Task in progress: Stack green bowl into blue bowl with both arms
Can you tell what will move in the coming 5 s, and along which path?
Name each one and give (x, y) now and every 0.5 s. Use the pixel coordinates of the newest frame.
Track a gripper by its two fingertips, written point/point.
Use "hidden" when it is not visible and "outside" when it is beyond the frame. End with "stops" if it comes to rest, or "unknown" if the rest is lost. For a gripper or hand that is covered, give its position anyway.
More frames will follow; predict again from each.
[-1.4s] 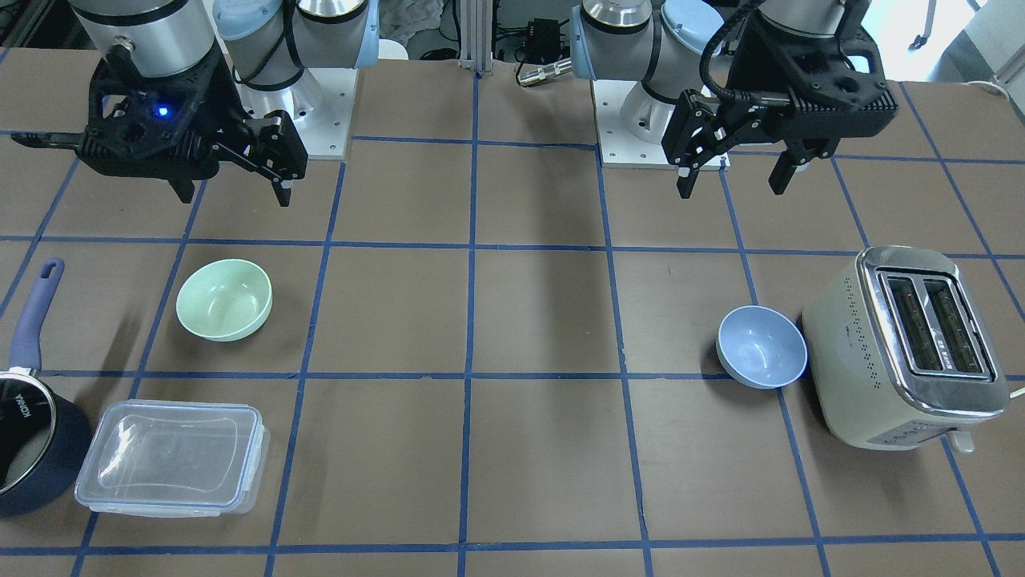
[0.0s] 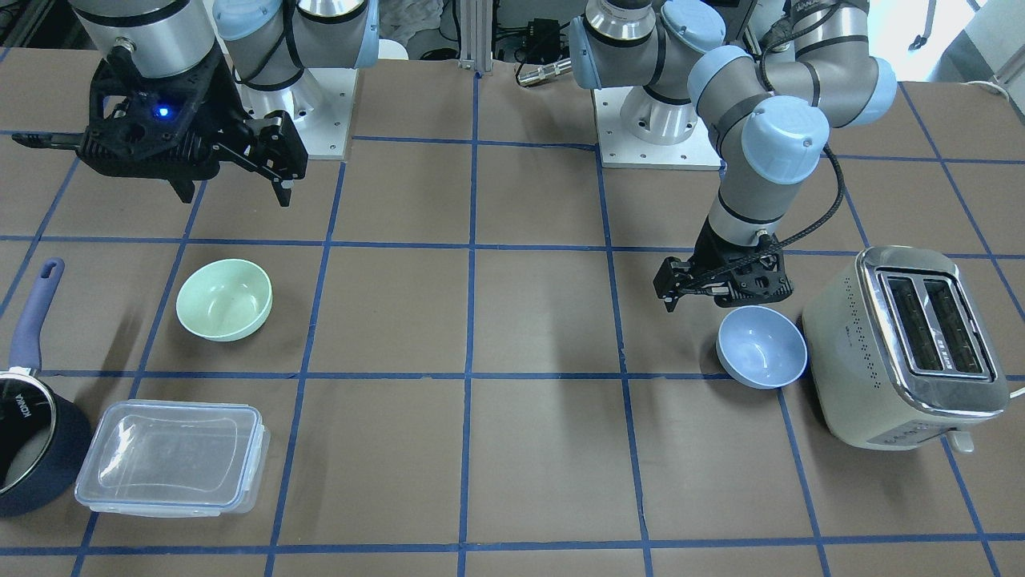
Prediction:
blue bowl: (761, 346) (761, 346) (740, 348) (704, 351) (668, 354) (566, 353) (499, 372) (495, 373) stops
robot's left gripper: (727, 301)/(670, 308) (729, 319)/(673, 324) (732, 336)/(680, 337) (712, 347)/(701, 347) (650, 353)/(647, 353) (519, 356)/(516, 356) (459, 374)/(455, 375) (505, 381)/(453, 387) (697, 336)/(622, 335) (762, 232)/(682, 232) (768, 208)/(686, 208)
robot's right gripper: (283, 200)/(194, 196) (285, 200)/(196, 197) (286, 200)/(197, 197) (286, 200)/(198, 197) (286, 200)/(198, 198) (284, 203)/(194, 201) (287, 219)/(200, 217) (279, 234)/(191, 232) (233, 273)/(156, 269) (199, 297)/(135, 298) (206, 291)/(161, 294)

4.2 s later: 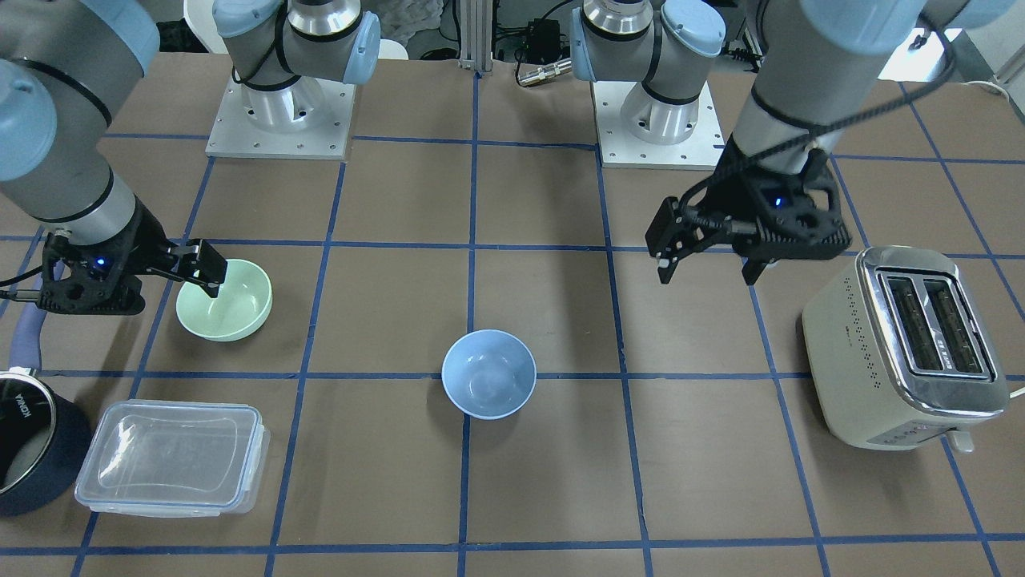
green bowl: (224, 300) (224, 300) (226, 300) (294, 323) (363, 346) (424, 354) (483, 358) (492, 364) stops
robot's left gripper: (743, 279)/(665, 279) (765, 217)/(685, 217) (767, 205)/(685, 205) stops
robot's right gripper: (213, 290)/(141, 289) (202, 295)/(144, 297) (196, 292)/(178, 293) (191, 307)/(188, 307) (302, 334)/(299, 334) (436, 349)/(433, 348) (452, 346)/(449, 346) (457, 354)/(435, 350) (364, 355)/(295, 345) (224, 279)/(140, 275) (212, 241)/(125, 237)

